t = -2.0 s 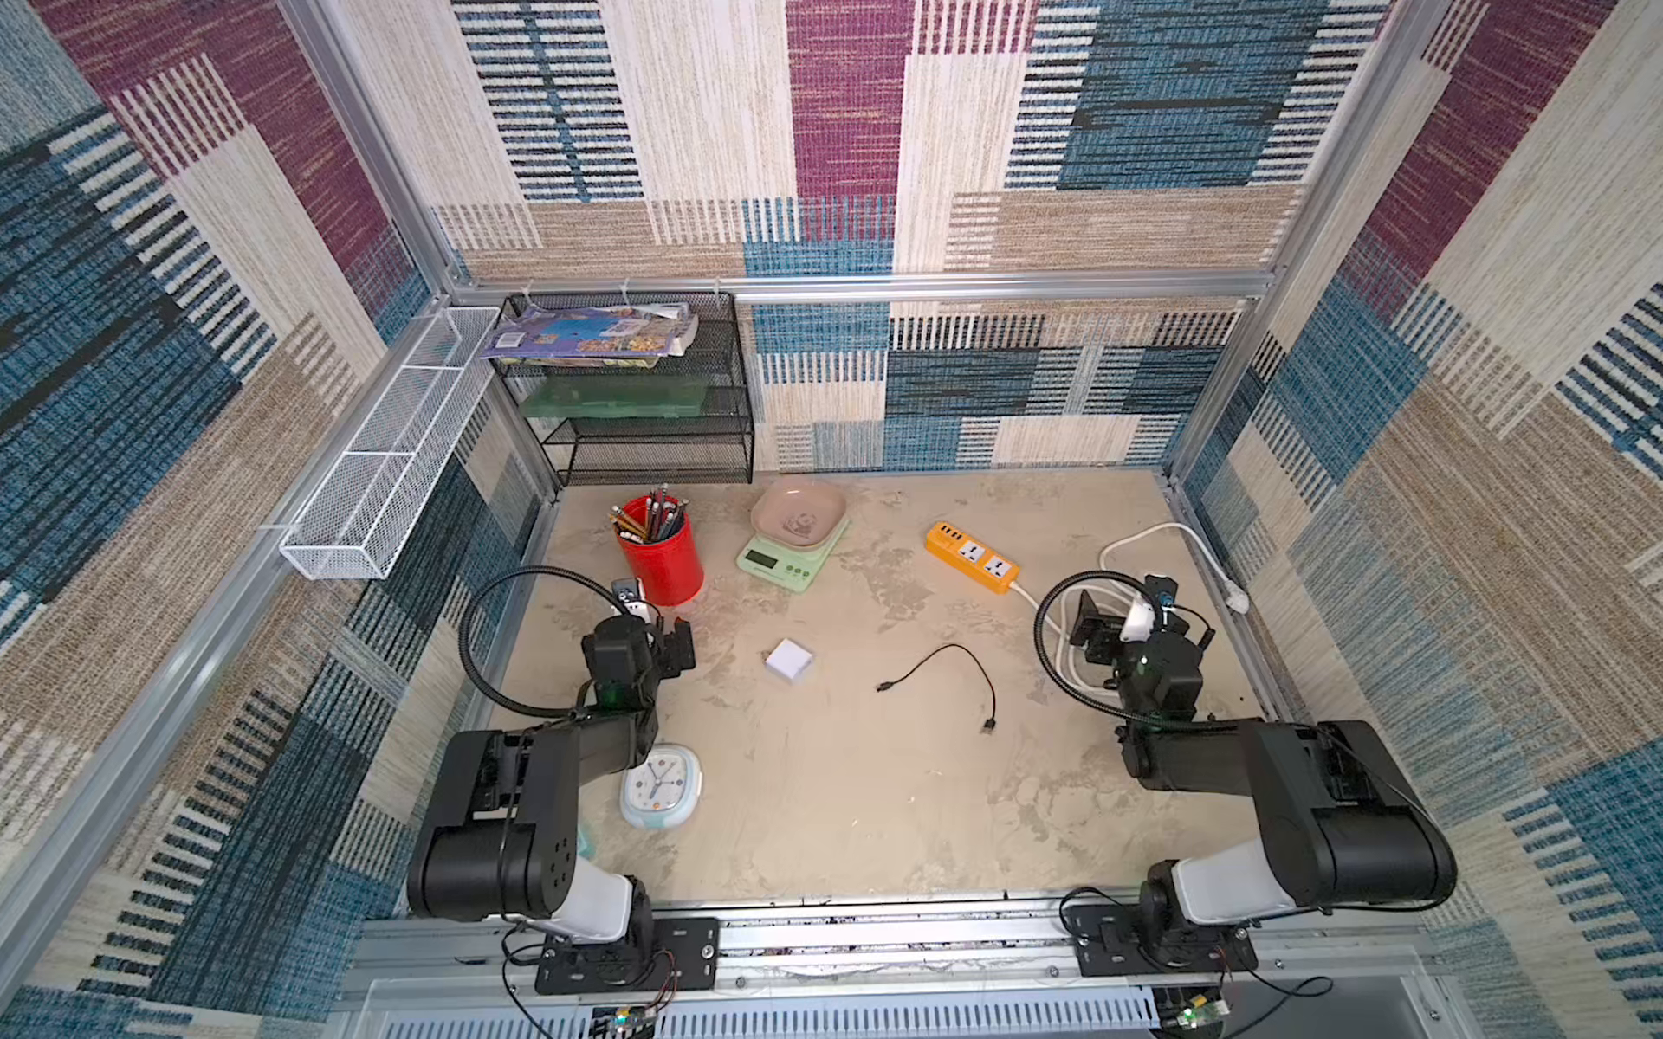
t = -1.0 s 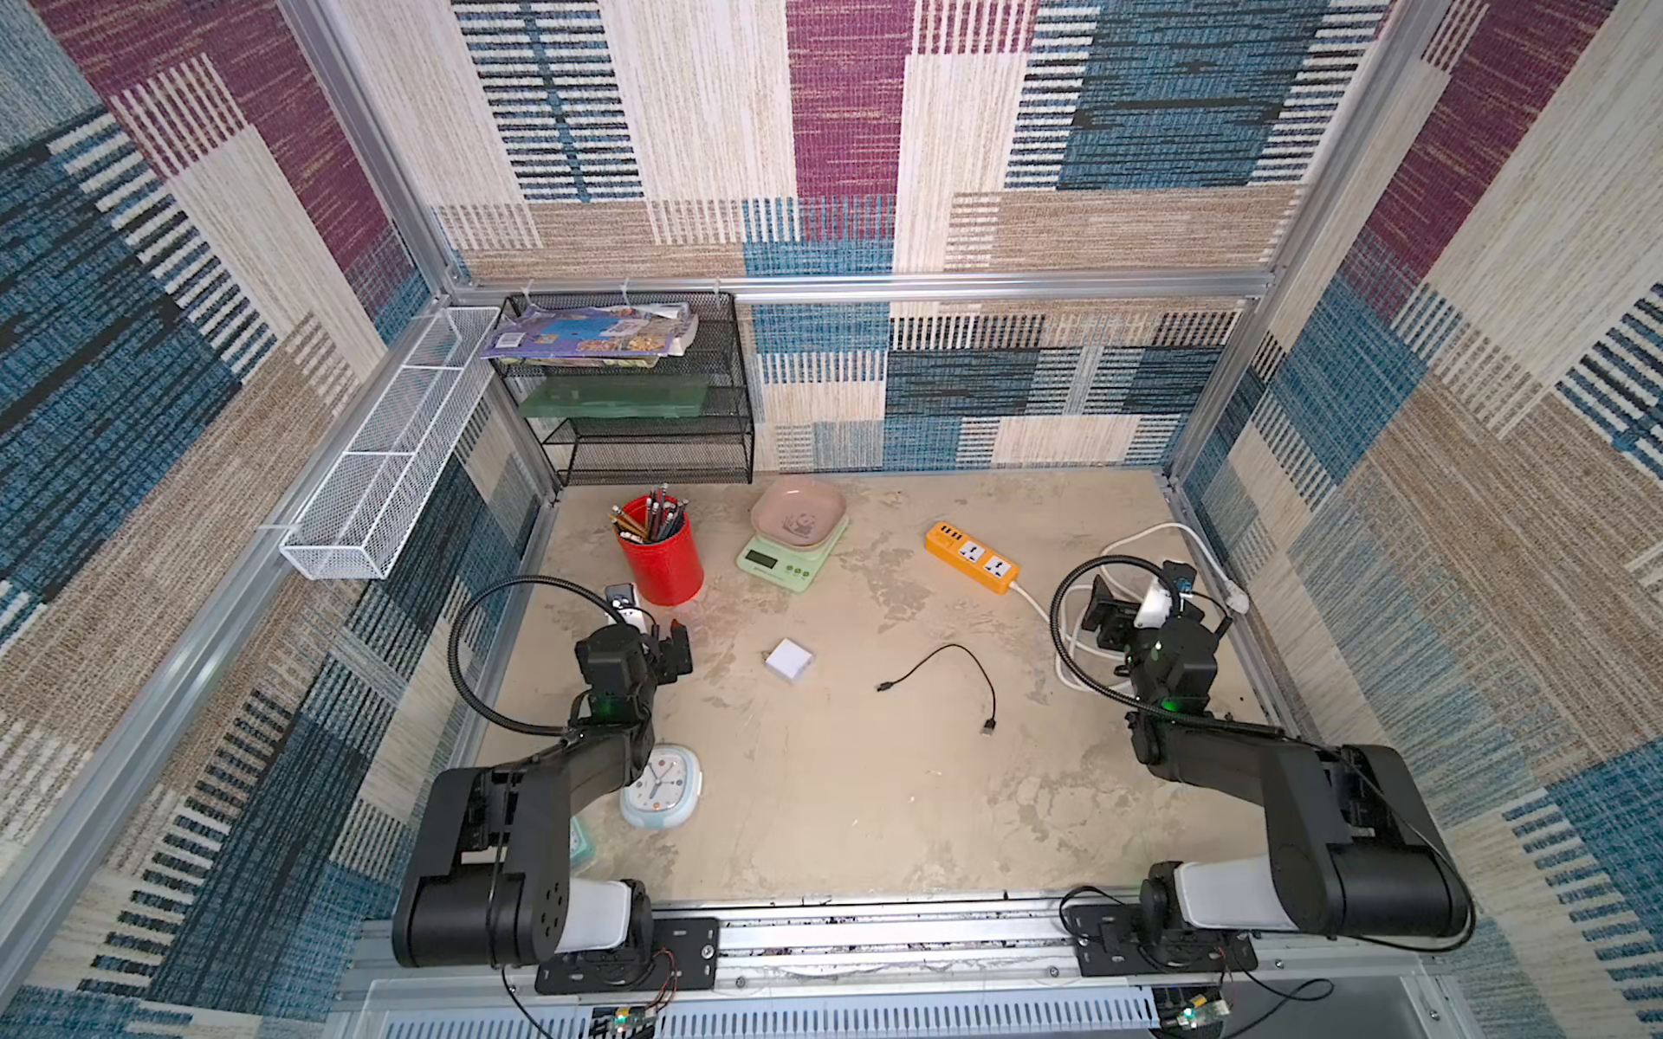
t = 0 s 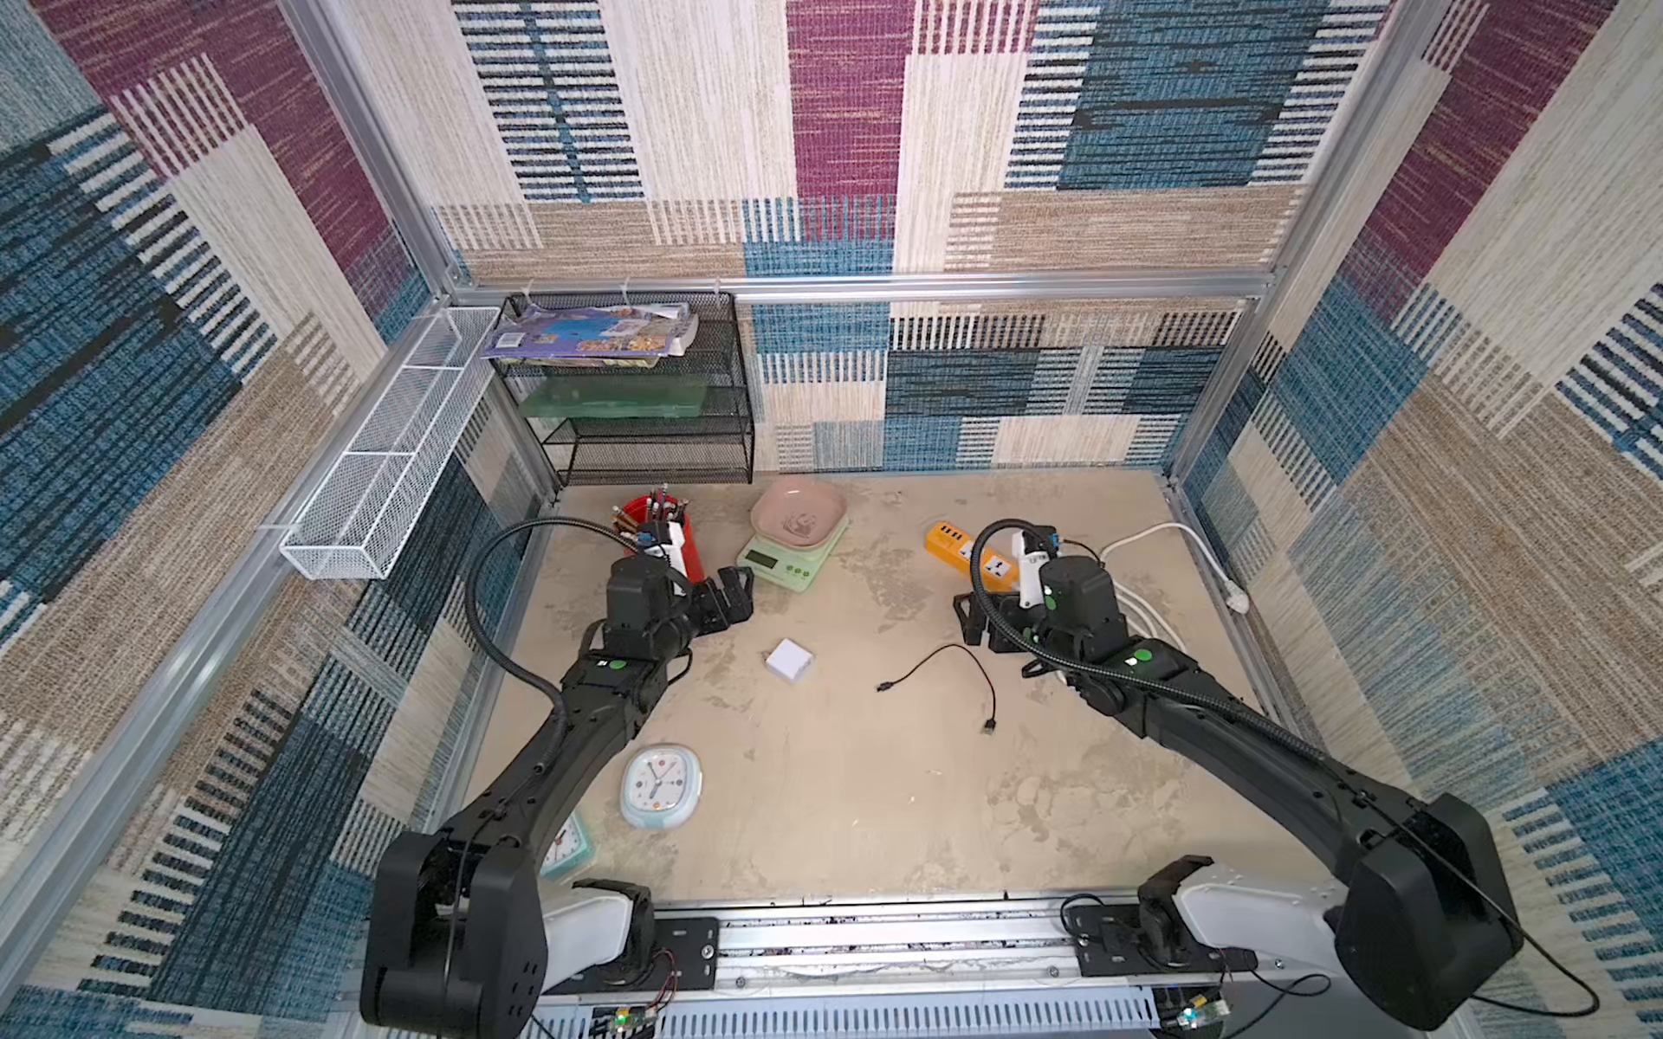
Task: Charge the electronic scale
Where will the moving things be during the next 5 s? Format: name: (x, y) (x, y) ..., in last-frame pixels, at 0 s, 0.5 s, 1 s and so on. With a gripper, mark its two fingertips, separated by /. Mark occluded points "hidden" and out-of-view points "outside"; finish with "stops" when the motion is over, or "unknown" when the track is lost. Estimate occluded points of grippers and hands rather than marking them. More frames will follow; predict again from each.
black USB cable: (951, 665) (951, 665) (951, 665) (952, 664) (956, 649) (960, 621) (957, 617) (961, 622) (968, 625) (967, 630) (948, 626)
robot's left gripper: (693, 588)/(751, 573) (734, 591)/(789, 586) (744, 590)/(798, 586) (747, 586)/(800, 583) (778, 590)/(826, 596) (890, 654)/(917, 707) (952, 685)/(961, 727) (960, 674)/(964, 707) (968, 684)/(969, 691) (965, 673)/(966, 676) (939, 629)/(940, 631)
robot's right gripper: (956, 602)/(1016, 601) (968, 662)/(1027, 662) (973, 673)/(1018, 673) (977, 676)/(995, 675) (979, 659)/(981, 659) (975, 617)/(977, 617) (967, 623)/(969, 623) (969, 628)/(971, 629) (980, 631)/(981, 631) (980, 616)/(1004, 622) (1000, 615)/(1020, 604)

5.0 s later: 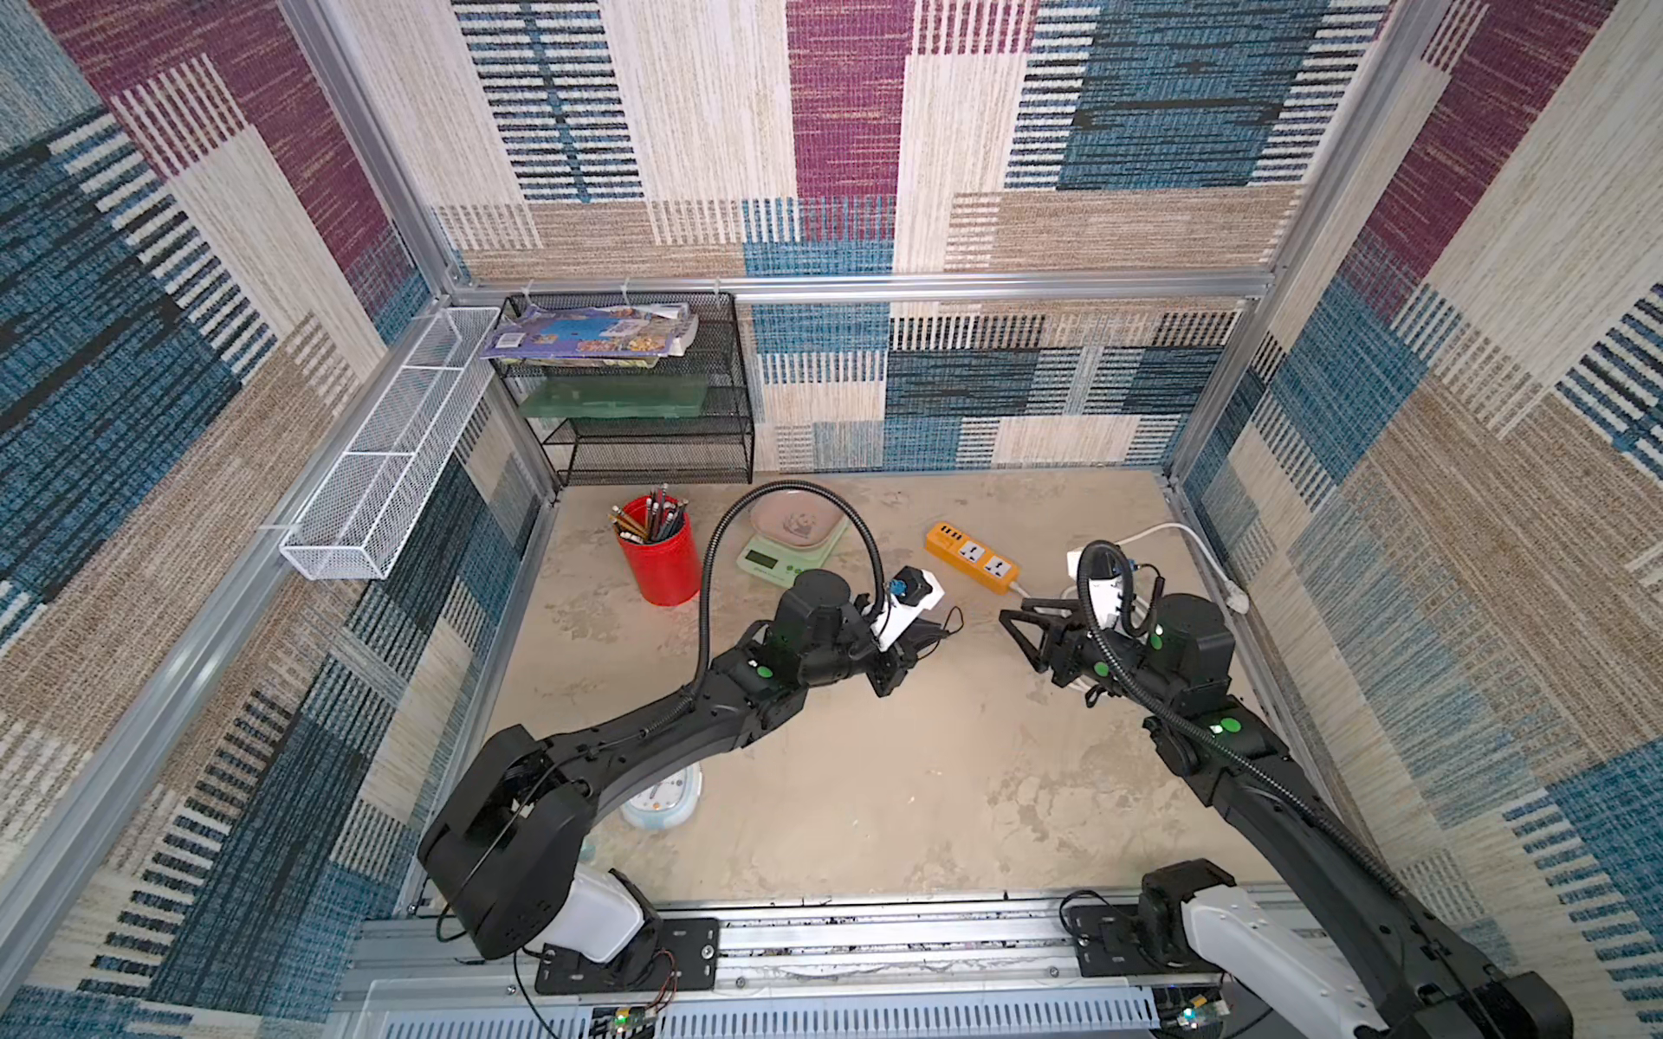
black USB cable: (948, 626) (964, 665) (954, 665) (954, 670) (960, 666) (972, 662) stops
robot's left gripper: (939, 629)/(940, 631) (934, 625)/(935, 627) (928, 624)/(929, 626) (928, 627)/(928, 629) (916, 608)/(930, 639) (863, 579)/(896, 609) (774, 610)/(827, 623) (752, 649)/(815, 649) (776, 652)/(833, 654) (792, 704)/(847, 703) (789, 686)/(849, 700)
robot's right gripper: (1000, 614)/(1021, 604) (952, 629)/(964, 597) (943, 643)/(947, 619) (930, 640)/(931, 628) (932, 634)/(933, 630) (940, 617)/(941, 614) (940, 605)/(941, 604) stops

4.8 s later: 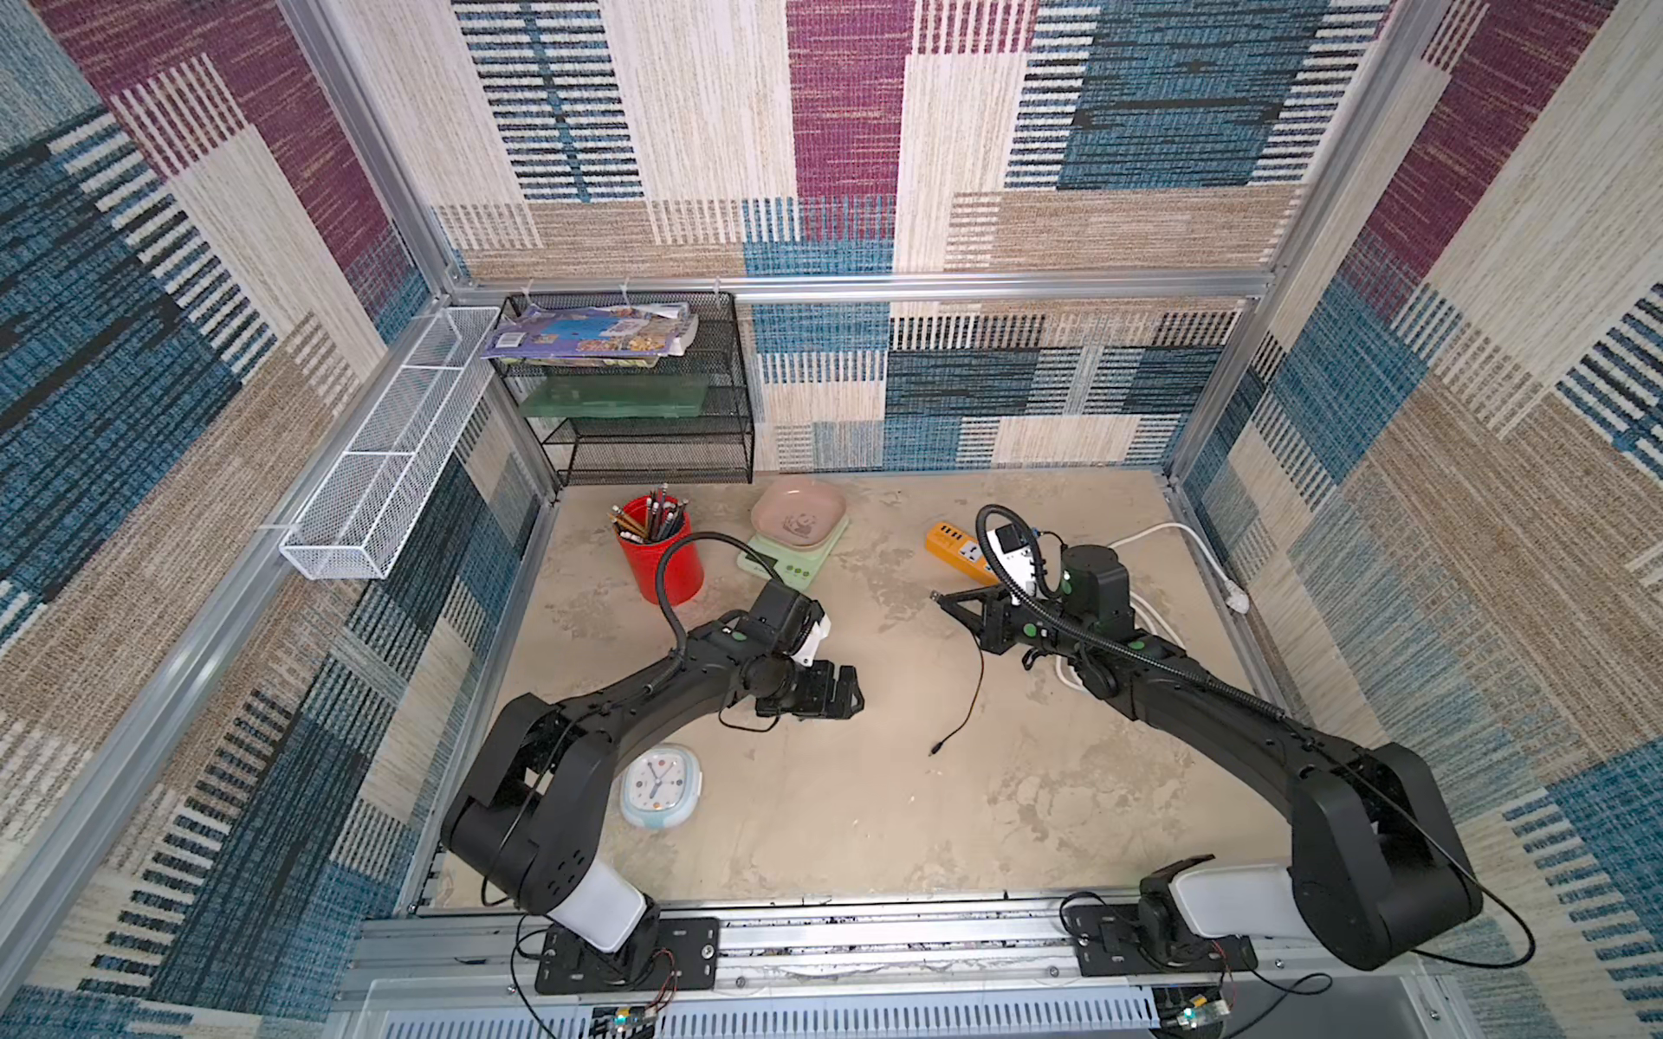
black USB cable: (977, 670) (977, 670) (975, 672) (968, 675) (967, 675) (961, 673) (943, 686) (940, 679) (934, 682) stops
robot's left gripper: (804, 704)/(862, 706) (781, 692)/(837, 718) (801, 680)/(846, 710) (807, 695)/(846, 728) (815, 694)/(834, 711) (844, 637)/(862, 667) (838, 632)/(852, 668) stops
robot's right gripper: (944, 601)/(946, 600) (946, 602)/(948, 601) (944, 605)/(946, 604) (935, 607)/(937, 606) (936, 607)/(938, 606) (917, 632)/(918, 630) (894, 647)/(895, 645) (891, 651)/(892, 649) (887, 647)/(889, 645) (878, 642)/(880, 640) (874, 646)/(876, 645)

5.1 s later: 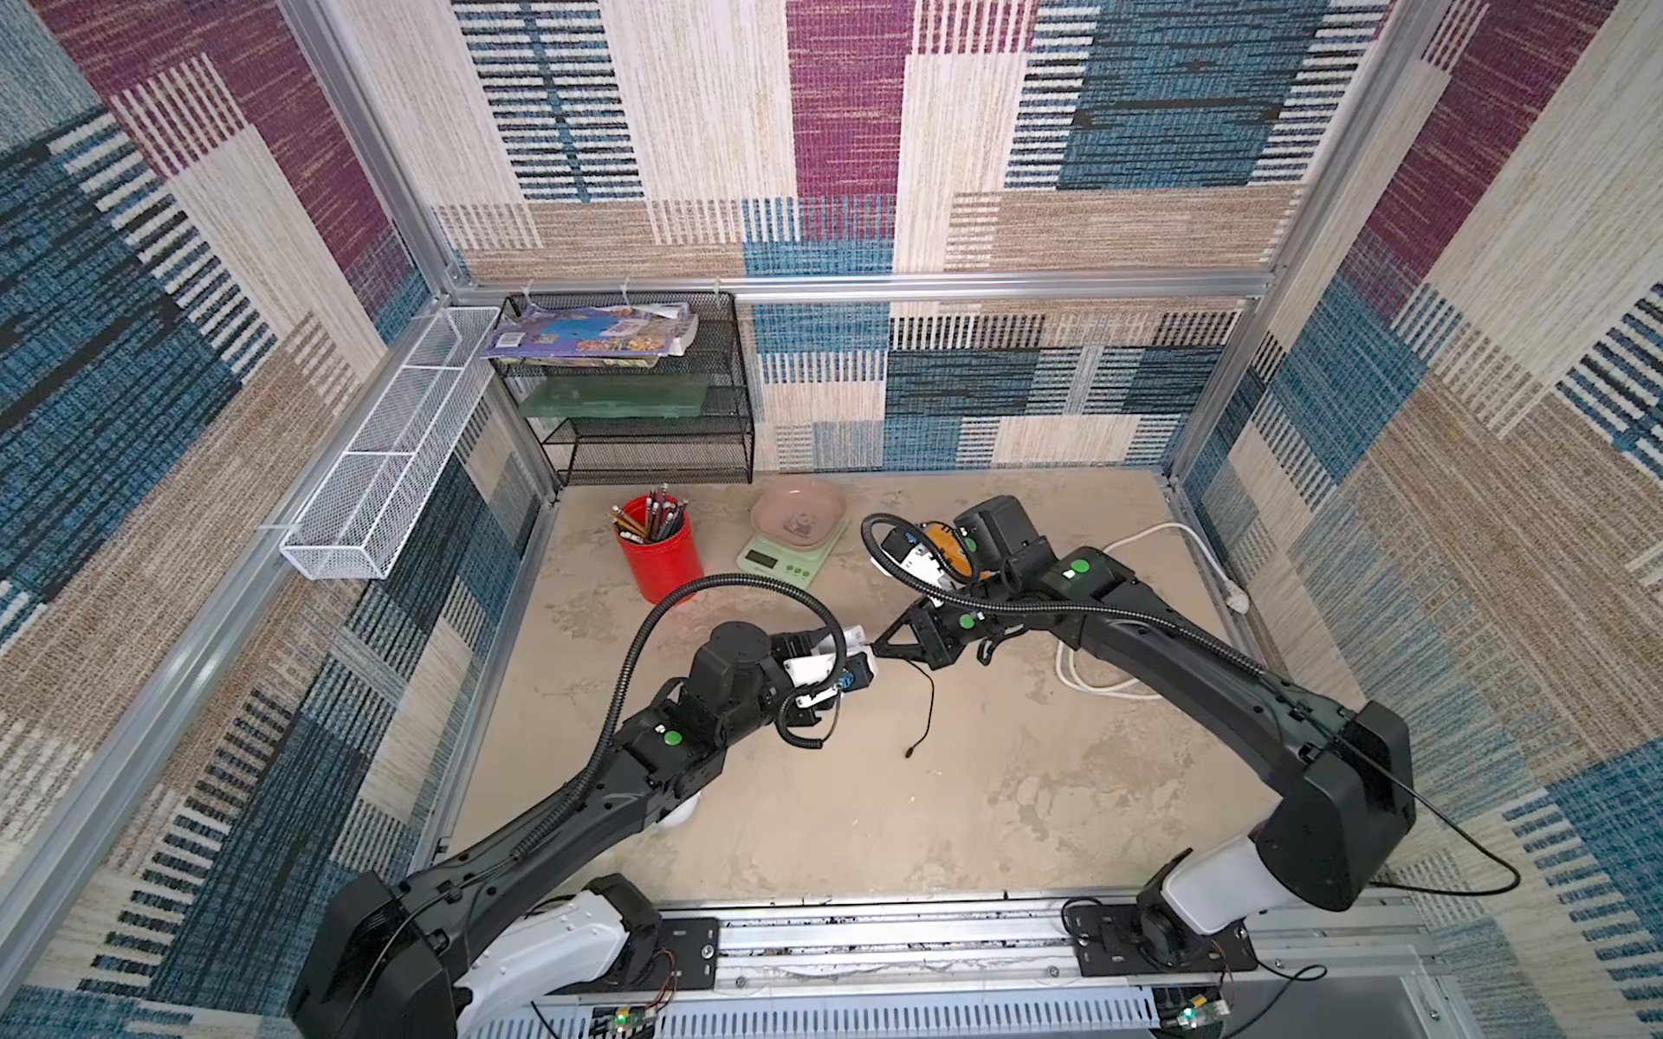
black USB cable: (922, 683) (930, 691) (932, 691) (938, 691) (963, 696) (965, 685) (961, 674) (949, 662) (932, 649) (914, 635) (892, 662)
white charger adapter: (852, 647) (847, 660) (849, 660) (852, 657) (880, 655) (887, 649) (887, 645) (879, 640) (867, 632) (857, 626) (854, 624)
orange power strip: (972, 556) (972, 556) (972, 556) (972, 556) (972, 556) (972, 558) (959, 574) (947, 597) (939, 618) (935, 629) hidden
robot's left gripper: (832, 631)/(844, 667) (841, 641)/(848, 676) (842, 640)/(849, 675) (847, 643)/(856, 678) (868, 642)/(880, 680) (867, 639)/(883, 675) (868, 635)/(885, 671) (858, 643)/(875, 678) (850, 635)/(870, 668) (835, 621)/(859, 650) (835, 621)/(859, 649)
robot's right gripper: (874, 651)/(876, 649) (874, 662)/(876, 661) (866, 660)/(879, 648) (936, 572)/(970, 555) (994, 511)/(1038, 514) (949, 501)/(987, 504) (918, 535)/(957, 536) (865, 594)/(901, 589) (864, 581)/(902, 580) (854, 599)/(893, 589) (842, 622)/(873, 609)

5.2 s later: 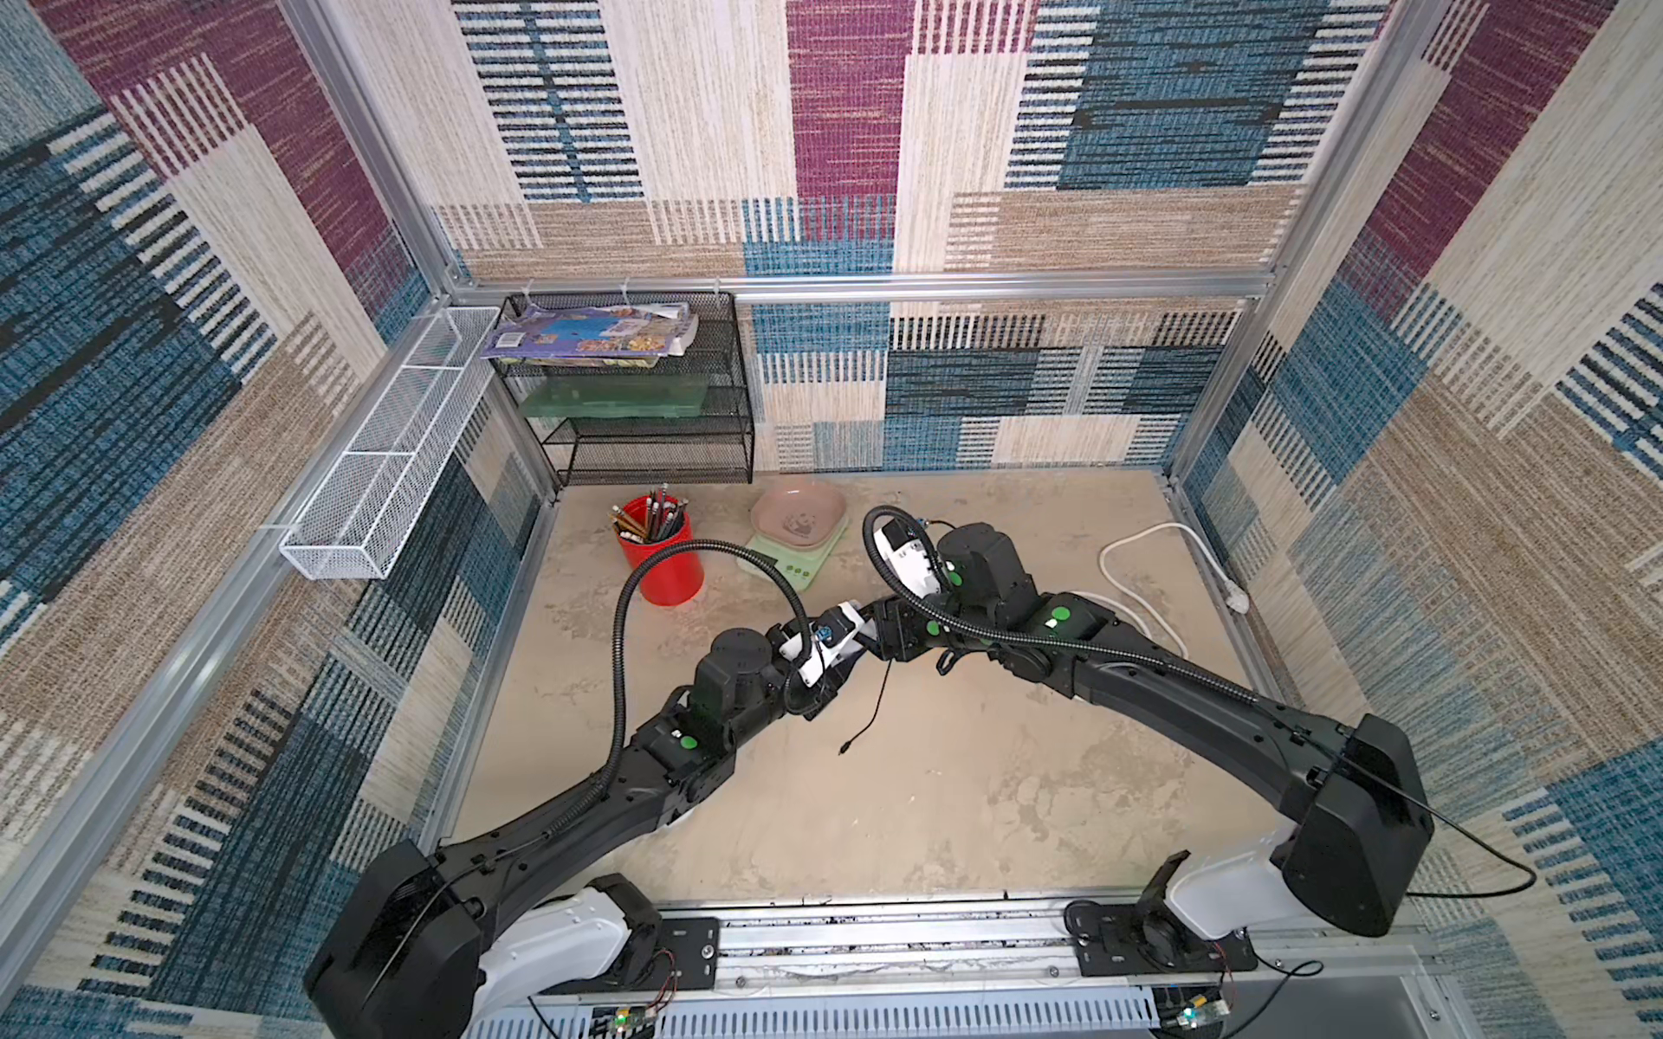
black USB cable: (881, 675) (886, 673) (935, 651) (947, 659) (937, 668) (935, 670) (934, 671) (933, 673) (933, 671) (934, 667) hidden
white charger adapter: (852, 623) (860, 623) hidden hidden hidden hidden hidden hidden hidden (935, 608) hidden
robot's left gripper: (836, 619)/(860, 647) (827, 606)/(871, 654) (812, 595)/(864, 643) (814, 596)/(865, 644) (814, 596)/(865, 644) (814, 596)/(864, 644) (813, 596)/(864, 644) (813, 596)/(864, 644) (814, 600)/(864, 648) (812, 597)/(862, 644) (789, 578)/(844, 621)
robot's right gripper: (842, 625)/(867, 614) (854, 615)/(868, 609) (920, 575)/(939, 575) (949, 594)/(967, 598) (930, 598)/(948, 602) (938, 601)/(956, 604) (933, 601)/(951, 604) (932, 605)/(950, 607) (929, 605)/(947, 607) (904, 571)/(950, 574) (896, 634)/(936, 609)

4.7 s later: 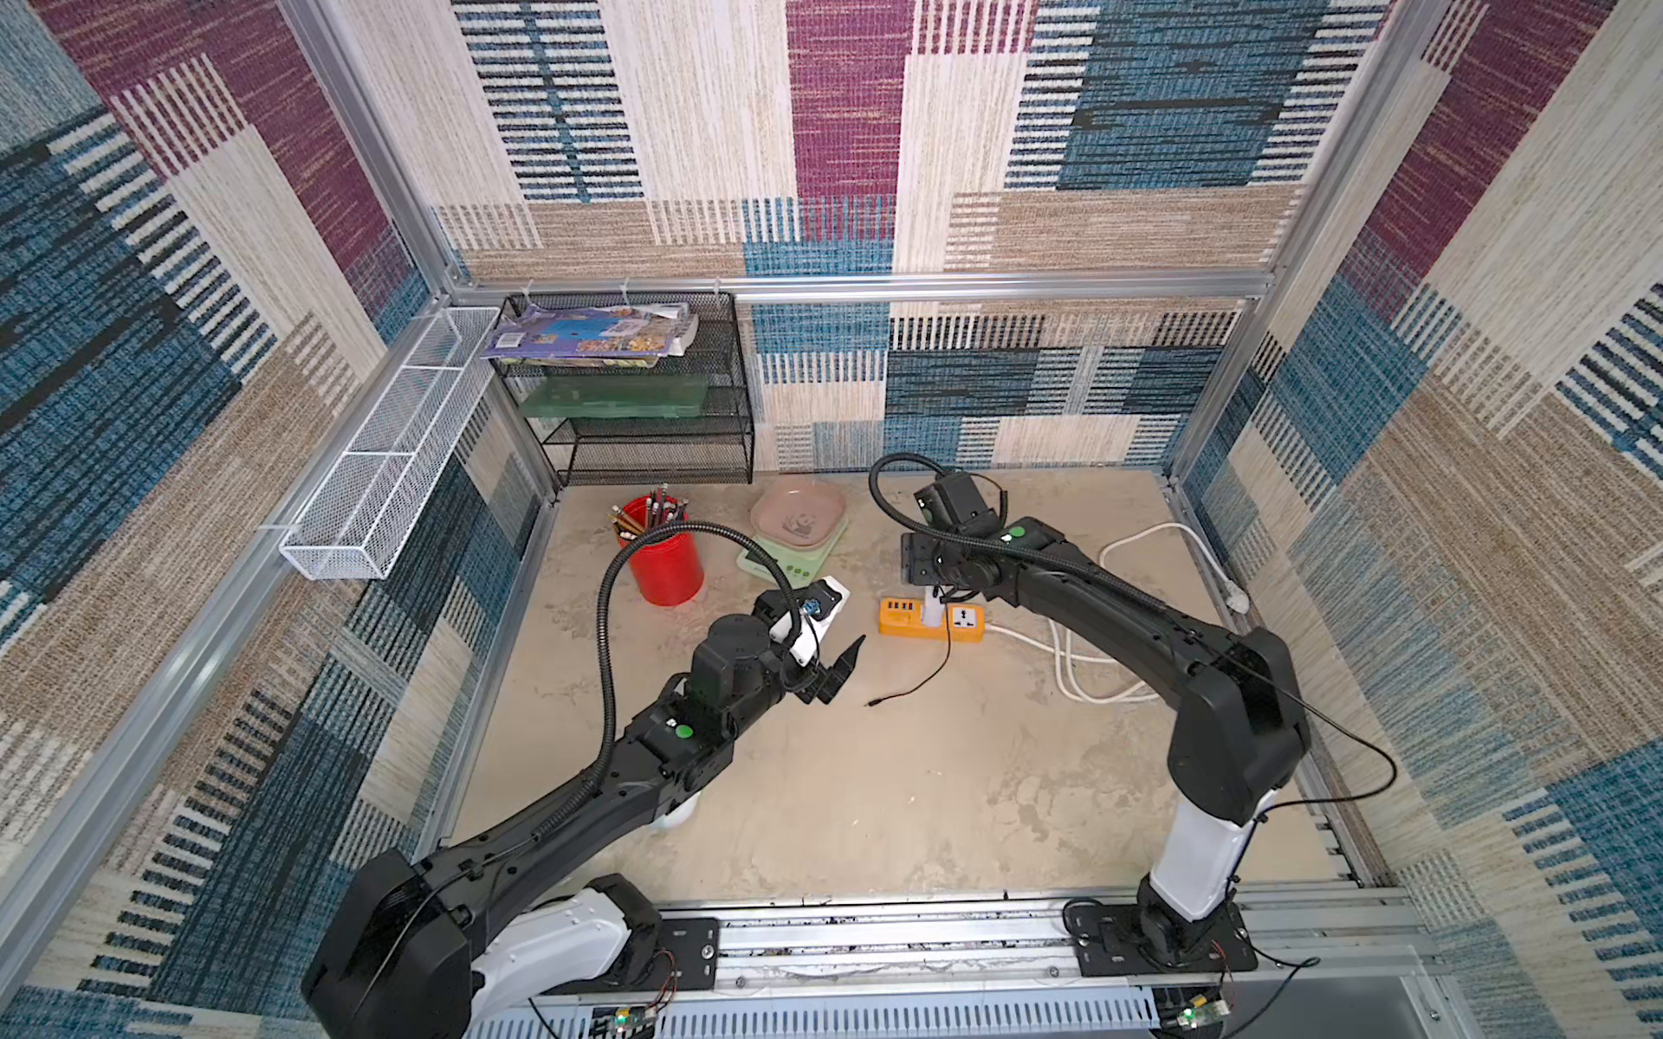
black USB cable: (935, 665) hidden (935, 665) (935, 665) (939, 642) (935, 625) (928, 623) stops
robot's left gripper: (807, 591)/(859, 636) (760, 568)/(822, 608) (757, 582)/(820, 623) (765, 586)/(826, 627) (769, 587)/(829, 626) (799, 585)/(850, 610) (849, 621)/(873, 635) (864, 618)/(880, 635) (871, 629)/(880, 641) stops
robot's right gripper: (907, 558)/(958, 557) (890, 677)/(920, 642) (891, 696)/(911, 658) (897, 703)/(913, 667) (908, 672)/(909, 670) (914, 643)/(915, 642) (901, 631)/(901, 630) (897, 642)/(898, 640) (897, 642)/(898, 640) (896, 639)/(897, 635) (892, 642)/(898, 622)

